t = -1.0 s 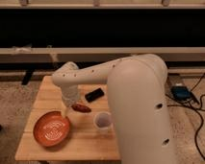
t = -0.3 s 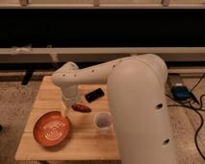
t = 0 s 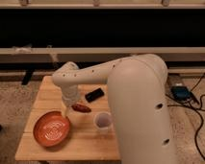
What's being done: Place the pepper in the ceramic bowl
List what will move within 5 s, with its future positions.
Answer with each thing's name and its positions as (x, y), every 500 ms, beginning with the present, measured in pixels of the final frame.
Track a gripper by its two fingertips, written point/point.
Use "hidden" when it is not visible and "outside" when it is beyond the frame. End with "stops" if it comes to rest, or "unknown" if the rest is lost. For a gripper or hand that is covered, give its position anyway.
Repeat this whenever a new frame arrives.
robot's right gripper: (64, 118)/(83, 105) (64, 118)/(83, 105) (64, 118)/(83, 105) (64, 117)/(81, 104) (69, 114)/(84, 101) (71, 113)/(86, 101) (72, 114)/(87, 101) (72, 115)/(87, 102) (74, 113)/(84, 105) (75, 113)/(84, 106) (74, 115)/(85, 105)

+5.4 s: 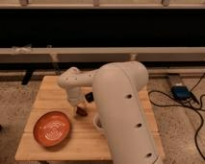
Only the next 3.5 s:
dark red pepper: (79, 110) (78, 111) (78, 110) (70, 110) (59, 114) (53, 117) (54, 130) (48, 133)
robot's right gripper: (73, 117)/(84, 106) (74, 116)/(82, 109) (77, 112)/(79, 111) (71, 110)/(72, 108) (56, 119)/(61, 112) (48, 129)/(57, 112) (47, 128)/(57, 110) (52, 120)/(62, 104)

